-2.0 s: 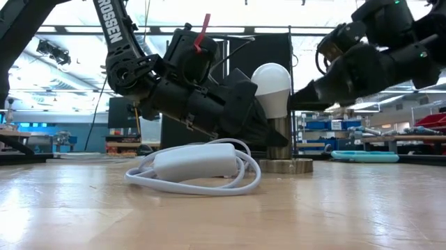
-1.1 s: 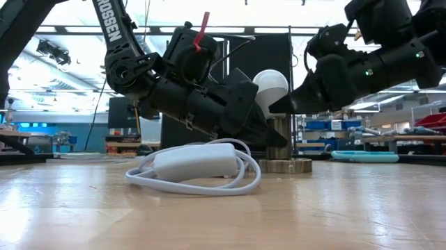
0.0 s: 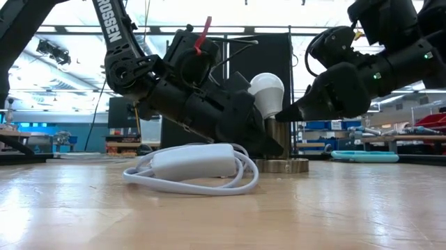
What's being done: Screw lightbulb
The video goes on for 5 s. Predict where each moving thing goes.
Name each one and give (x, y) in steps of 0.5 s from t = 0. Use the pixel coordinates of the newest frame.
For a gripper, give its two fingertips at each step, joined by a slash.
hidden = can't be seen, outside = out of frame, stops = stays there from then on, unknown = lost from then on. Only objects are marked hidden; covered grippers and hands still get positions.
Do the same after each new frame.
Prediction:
robot's right gripper: (277, 117)/(277, 116) (275, 117)/(275, 119) (276, 115)/(274, 117) (285, 106)/(281, 110) (294, 111)/(289, 115) (280, 116)/(281, 119) (289, 108)/(283, 115) (280, 111)/(280, 115) (283, 109)/(279, 114) (292, 119)/(289, 122) (278, 107)/(276, 114)

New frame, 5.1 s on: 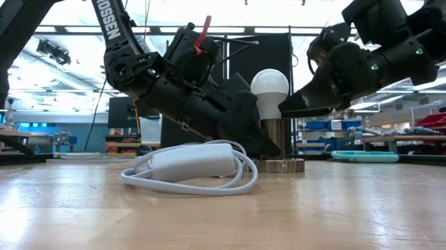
robot's right gripper: (281, 107)/(278, 114) (298, 127)/(294, 130) (279, 111)/(278, 116) (297, 101)/(288, 112) (278, 110)/(278, 116) (295, 104)/(288, 113) (277, 107)/(276, 114) (290, 105)/(286, 114) (275, 107)/(275, 113) (293, 101)/(286, 112) (274, 110)/(275, 116)

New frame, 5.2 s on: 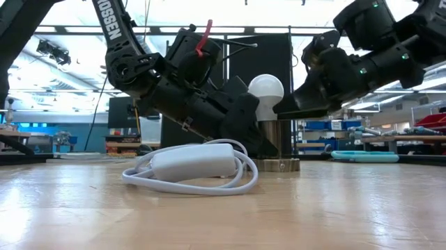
white light bulb: (266, 96) (267, 95) (267, 96) (271, 94) (272, 93) stops
brass lamp base: (271, 150) (272, 150) (272, 150) (276, 150) stops
robot's left gripper: (262, 156)/(274, 153) (262, 157)/(274, 154) (263, 157)/(274, 154) (268, 157)/(278, 154) (269, 156)/(279, 152) (269, 155)/(278, 152) (270, 155)/(279, 151) (273, 155)/(280, 151) stops
robot's right gripper: (274, 108)/(273, 115) (293, 112)/(286, 122) (285, 128)/(284, 132) (279, 114)/(272, 117) (275, 105)/(268, 111) (274, 105)/(269, 111) (279, 104)/(269, 111) (281, 112)/(263, 119) (284, 105)/(264, 114) (279, 104)/(261, 113) (274, 107)/(262, 114)

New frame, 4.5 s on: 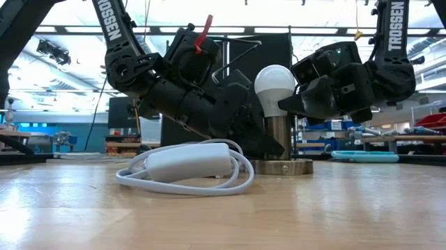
white light bulb: (275, 90) (273, 90) (270, 91) (267, 94) (263, 97) (263, 97) (265, 96) (269, 93) (273, 90) stops
brass lamp base: (280, 150) (279, 150) (277, 150) (271, 150) (266, 150) (266, 150) (269, 150) (272, 150) (276, 150) stops
robot's left gripper: (274, 154)/(281, 149) (274, 154)/(281, 149) (269, 155)/(279, 151) (261, 155)/(273, 152) (256, 153)/(269, 151) (259, 153)/(272, 151) (261, 155)/(273, 152) (272, 155)/(281, 150) (276, 151)/(283, 145) stops
robot's right gripper: (279, 104)/(261, 113) (274, 107)/(262, 114) (270, 114)/(262, 119) (261, 118)/(260, 121) (253, 119)/(258, 122) (258, 115)/(262, 121) (265, 114)/(263, 123) (296, 108)/(274, 124) stops

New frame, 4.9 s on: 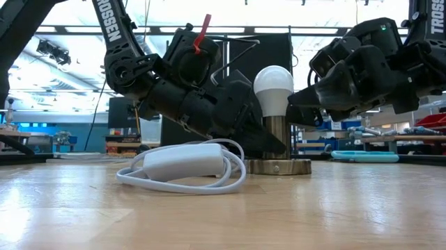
robot's right gripper: (293, 108)/(276, 123) (290, 111)/(275, 122) (288, 111)/(274, 121) (287, 111)/(273, 121) (286, 111)/(273, 121) (286, 111)/(274, 121) (286, 112)/(273, 121) (285, 117)/(273, 124) (270, 103)/(261, 111) (269, 110)/(264, 115) (267, 113)/(266, 118)

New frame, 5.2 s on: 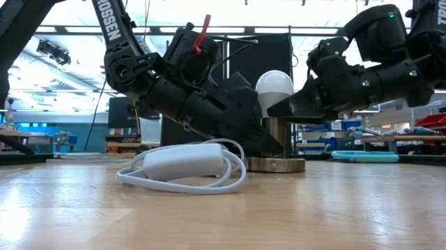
white light bulb: (274, 93) (268, 95) (265, 95) (270, 93) (274, 91) (275, 90) (275, 90) (275, 90) (272, 91) stops
white power cord with switch: (183, 167) (184, 166) (183, 166) (171, 166) (165, 166) (161, 167) (161, 167) (161, 167) (162, 166) stops
robot's right gripper: (268, 113)/(269, 118) (257, 116)/(264, 120) (255, 115)/(262, 121) (272, 120)/(269, 122) (272, 126)/(266, 129) (276, 117)/(265, 124) (290, 116)/(278, 124) (286, 102)/(271, 113) (269, 107)/(262, 114) (263, 111)/(263, 116) (259, 109)/(264, 115)

